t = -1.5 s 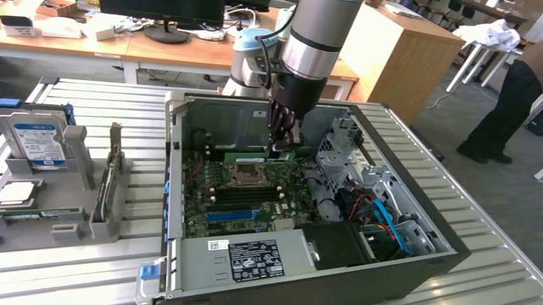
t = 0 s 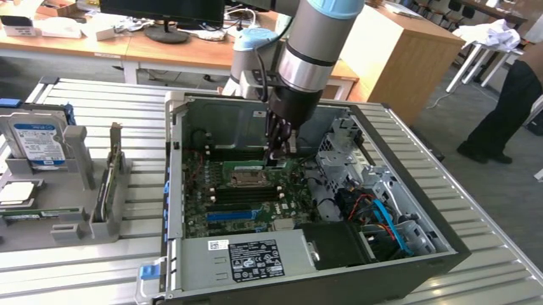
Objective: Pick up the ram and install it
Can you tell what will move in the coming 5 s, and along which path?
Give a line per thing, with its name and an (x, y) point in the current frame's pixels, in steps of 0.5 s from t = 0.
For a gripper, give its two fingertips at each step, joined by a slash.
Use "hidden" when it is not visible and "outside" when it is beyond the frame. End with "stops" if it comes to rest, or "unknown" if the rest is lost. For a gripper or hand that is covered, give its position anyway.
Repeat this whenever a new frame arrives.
green RAM stick: (255, 166) (255, 167) (255, 168) (255, 170) (254, 171) (254, 173) (253, 176) (253, 178) (252, 179) stops
gripper: (269, 165)/(269, 165) (269, 166)/(269, 166) (269, 168)/(269, 168) (269, 168)/(269, 169) (268, 171)/(269, 171) (268, 173)/(268, 173) (267, 175)/(267, 176) (267, 177)/(267, 178) (266, 179)/(266, 180) stops

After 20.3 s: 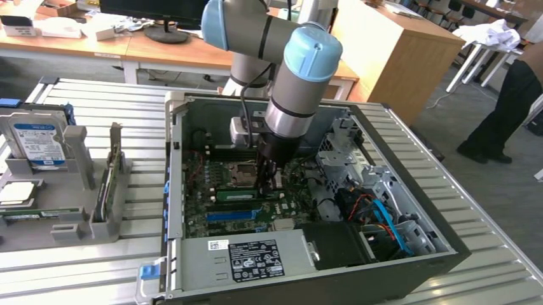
gripper: (258, 191)/(260, 199) (258, 191)/(260, 199) (259, 188)/(261, 197) (260, 185)/(262, 193) (260, 181)/(263, 190) (261, 178)/(264, 186) (262, 174)/(265, 183) (264, 171)/(266, 179) (264, 167)/(267, 176) (265, 164)/(268, 172) (267, 160)/(269, 168)

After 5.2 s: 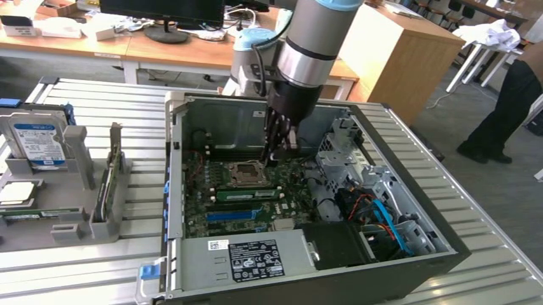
gripper: (267, 158)/(269, 167) (268, 154)/(271, 162) (270, 149)/(272, 158) (271, 144)/(274, 153) (272, 140)/(275, 148) (273, 136)/(276, 144) (274, 135)/(277, 143) stops

